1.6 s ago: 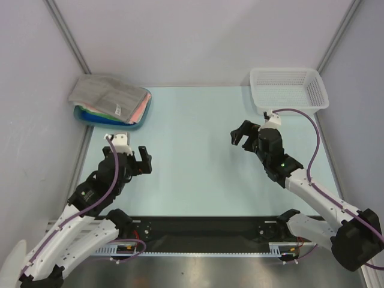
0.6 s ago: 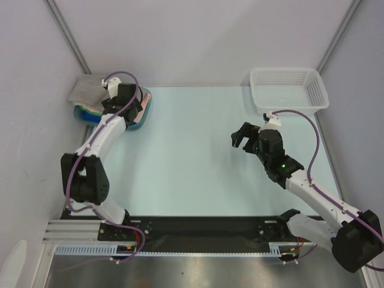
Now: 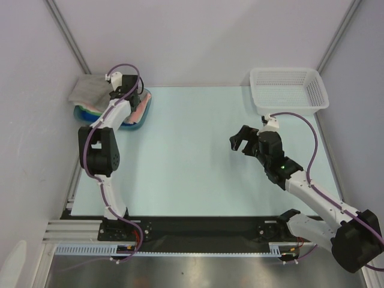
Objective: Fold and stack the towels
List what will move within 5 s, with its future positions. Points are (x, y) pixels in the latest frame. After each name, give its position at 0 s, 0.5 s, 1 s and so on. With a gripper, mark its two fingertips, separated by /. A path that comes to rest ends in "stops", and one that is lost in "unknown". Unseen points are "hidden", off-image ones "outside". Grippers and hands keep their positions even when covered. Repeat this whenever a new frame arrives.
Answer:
grey towel: (109, 98) (109, 98) (109, 98) (111, 101) (142, 107) (175, 126) (185, 153) (188, 157) (188, 157) (188, 154) (188, 145)
robot's left gripper: (123, 107)/(131, 102) (120, 110)/(130, 103) (127, 107)/(127, 107) (136, 99)/(136, 99) (155, 72)/(155, 72) (180, 76)/(180, 76) (202, 143)/(216, 146) (195, 170)/(205, 170) (177, 186)/(190, 184) (177, 175)/(179, 175) (182, 128)/(182, 128)
robot's right gripper: (231, 138)/(249, 142) (230, 139)/(248, 142) (230, 140)/(248, 143) (230, 139)/(247, 143) (232, 136)/(250, 139) (236, 135)/(254, 138) (248, 141)/(267, 146) (248, 163)/(264, 168) (250, 170)/(264, 175) (250, 172)/(257, 175) (242, 158)/(242, 158)

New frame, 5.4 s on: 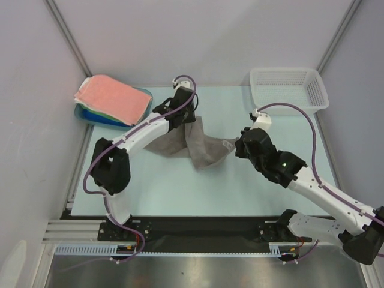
grey towel: (188, 141) (192, 144) (193, 143) (194, 142) (193, 141) (189, 141) (188, 150) stops
robot's left gripper: (187, 117)/(192, 116) (194, 148)/(206, 149) (199, 171)/(214, 173) (205, 172)/(221, 174) (212, 167)/(215, 167) (197, 155)/(197, 155) (184, 175)/(194, 177) (175, 185)/(187, 184) (180, 190)/(191, 189) (188, 187)/(195, 186) (189, 183)/(189, 183)
robot's right gripper: (237, 142)/(237, 142) (257, 141)/(257, 141) (263, 133)/(263, 133) (265, 128)/(265, 128) (264, 123)/(264, 123) (251, 129)/(251, 129) (248, 150)/(248, 150) (253, 152)/(253, 152) (251, 153)/(251, 153) (250, 152)/(250, 152) (251, 146)/(251, 146)

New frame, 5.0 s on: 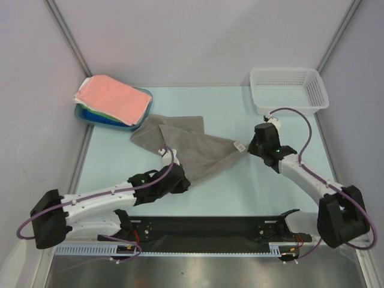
grey towel: (187, 149) (198, 129) (195, 101) (192, 98) (191, 112) (193, 111) (194, 115) (194, 125) (193, 120) (193, 123) (194, 130)
robot's left gripper: (189, 183)/(189, 183) (184, 120)/(184, 120) (147, 62)/(147, 62) (103, 38)/(103, 38) (140, 15)/(140, 15) (166, 44)/(166, 44) (162, 52)/(162, 52) (163, 85)/(163, 85) (158, 59)/(158, 59) (160, 65)/(160, 65) (163, 96)/(163, 96)
robot's right gripper: (251, 146)/(251, 146) (260, 88)/(260, 88) (266, 31)/(266, 31) (289, 1)/(289, 1) (250, 9)/(250, 9) (235, 33)/(235, 33) (240, 42)/(240, 42) (237, 81)/(237, 81) (230, 46)/(230, 46) (229, 60)/(229, 60) (235, 92)/(235, 92)

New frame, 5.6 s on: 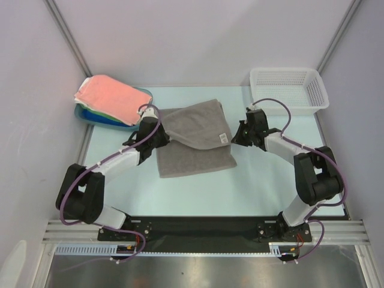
grey towel: (195, 139) (195, 139) (194, 139) (196, 140) (199, 143) (199, 143) (199, 143) (199, 143) (199, 143) (199, 142) (199, 133)
robot's left gripper: (168, 137)/(168, 137) (168, 153)/(168, 153) (167, 153)/(167, 153) (167, 159)/(167, 159) (168, 164)/(173, 162) (168, 163)/(174, 161) (168, 166)/(172, 164) (168, 167)/(170, 166) (168, 165)/(168, 165) (168, 146)/(168, 146) (166, 88)/(166, 88)
robot's right gripper: (233, 141)/(233, 141) (235, 154)/(239, 156) (235, 163)/(239, 165) (241, 170)/(241, 170) (244, 168)/(249, 169) (237, 155)/(242, 157) (237, 155)/(242, 157) (238, 155)/(240, 156) (239, 154)/(239, 154) (239, 138)/(239, 139) (233, 70)/(233, 70)

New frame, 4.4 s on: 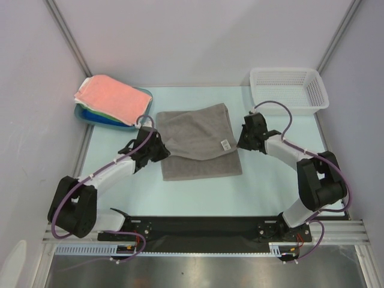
grey towel: (199, 143) (199, 134) (199, 126) (199, 120) (199, 130) (200, 137) stops
robot's left gripper: (168, 153)/(168, 153) (166, 94)/(166, 94) (168, 69)/(168, 69) (164, 64)/(164, 64) (161, 79)/(161, 79) (163, 111)/(163, 110) (165, 139)/(168, 138) (166, 151)/(171, 147) (166, 148)/(171, 145) (164, 149)/(169, 146) (165, 148)/(168, 146)
robot's right gripper: (239, 145)/(239, 145) (234, 77)/(235, 77) (230, 58)/(230, 58) (235, 52)/(235, 52) (235, 71)/(235, 71) (237, 106)/(238, 106) (238, 133)/(238, 133) (237, 139)/(238, 139) stops

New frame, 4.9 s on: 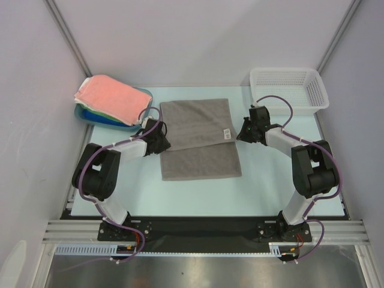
robot's left gripper: (165, 148)/(169, 146) (167, 144)/(167, 144) (163, 133)/(163, 133) (158, 128)/(158, 128) (157, 142)/(157, 142) (159, 146)/(159, 146) (158, 143)/(158, 143) (158, 147)/(158, 147) (159, 158)/(159, 158) (158, 152)/(158, 152) (159, 160)/(159, 160)
robot's right gripper: (239, 138)/(239, 138) (239, 137)/(239, 137) (239, 129)/(240, 129) (239, 128)/(239, 128) (238, 134)/(239, 134) (240, 138)/(240, 138) (242, 134)/(242, 134) (242, 137)/(243, 138) (241, 149)/(242, 149) (243, 143)/(243, 143) (242, 154)/(243, 154)

